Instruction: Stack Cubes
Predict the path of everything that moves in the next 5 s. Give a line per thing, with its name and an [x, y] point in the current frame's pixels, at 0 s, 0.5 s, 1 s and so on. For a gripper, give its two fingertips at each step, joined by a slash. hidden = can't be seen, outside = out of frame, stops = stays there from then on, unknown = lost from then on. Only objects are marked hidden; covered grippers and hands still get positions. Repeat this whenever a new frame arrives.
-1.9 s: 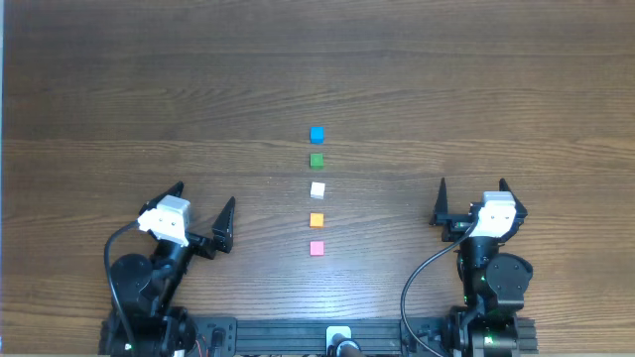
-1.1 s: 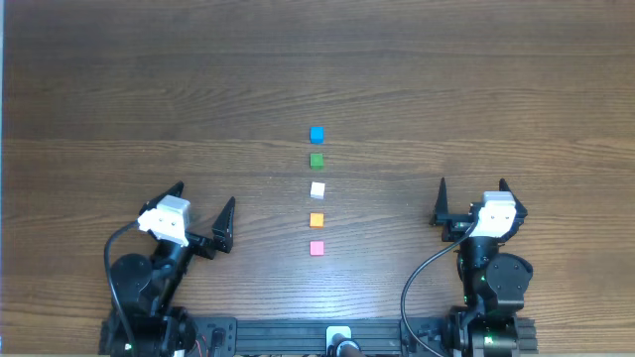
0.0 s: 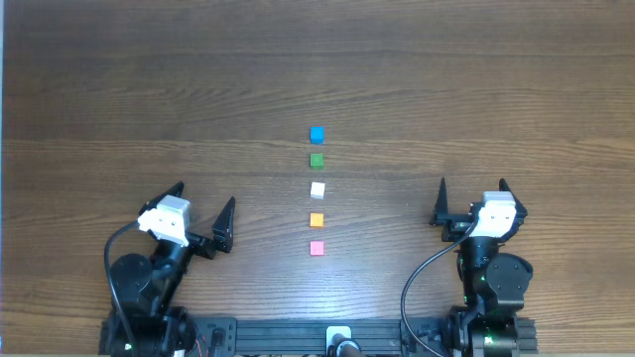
left gripper: [182, 182]/[233, 197] [184, 183]/[235, 197] [209, 183]/[248, 198] [247, 181]/[266, 198] [289, 192]/[304, 208] [297, 223]/[335, 222] [303, 240]/[339, 236] [302, 245]/[337, 240] [302, 248]/[334, 243] [304, 249]/[330, 245] [307, 249]/[327, 246]

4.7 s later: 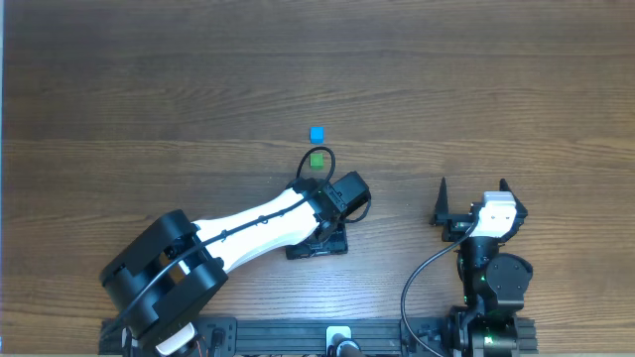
left gripper: [306, 249]/[328, 246] [307, 249]/[326, 246] [309, 249]/[324, 247] [310, 249]/[323, 247] [310, 248]/[323, 246] [310, 223]/[323, 221] [310, 192]/[323, 190] [308, 182]/[322, 180] stops

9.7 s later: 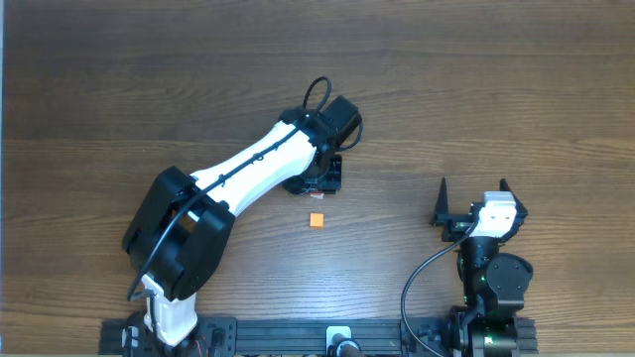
left gripper: [309, 187]/[324, 185] [305, 192]/[329, 191] [303, 199]/[333, 199] [304, 215]/[335, 214] [305, 218]/[334, 216] [306, 219]/[332, 217] [307, 220]/[328, 218] [308, 222]/[325, 220] [307, 221]/[322, 219] [302, 219]/[317, 216] [297, 216]/[312, 213]

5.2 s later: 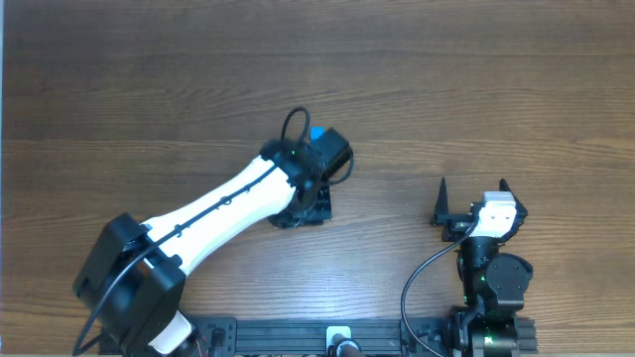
left gripper: [296, 215]/[311, 212] [306, 182]/[321, 180] stops

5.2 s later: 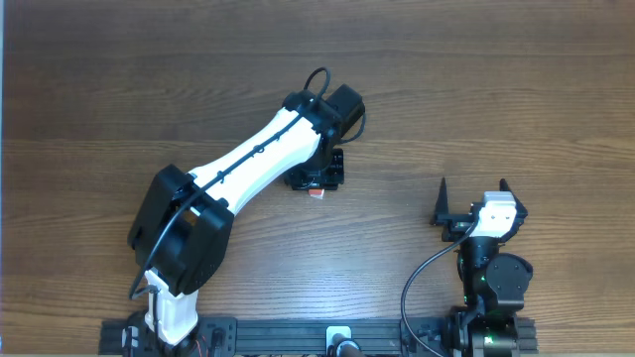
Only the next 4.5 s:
left gripper: [308, 182]/[325, 180] [301, 181]/[332, 180] [283, 148]/[303, 161] [265, 114]/[273, 141] [214, 135]/[239, 154] [156, 170]/[204, 174] [155, 177]/[210, 184] [163, 178]/[218, 187] [169, 175]/[224, 187] [171, 175]/[225, 186]

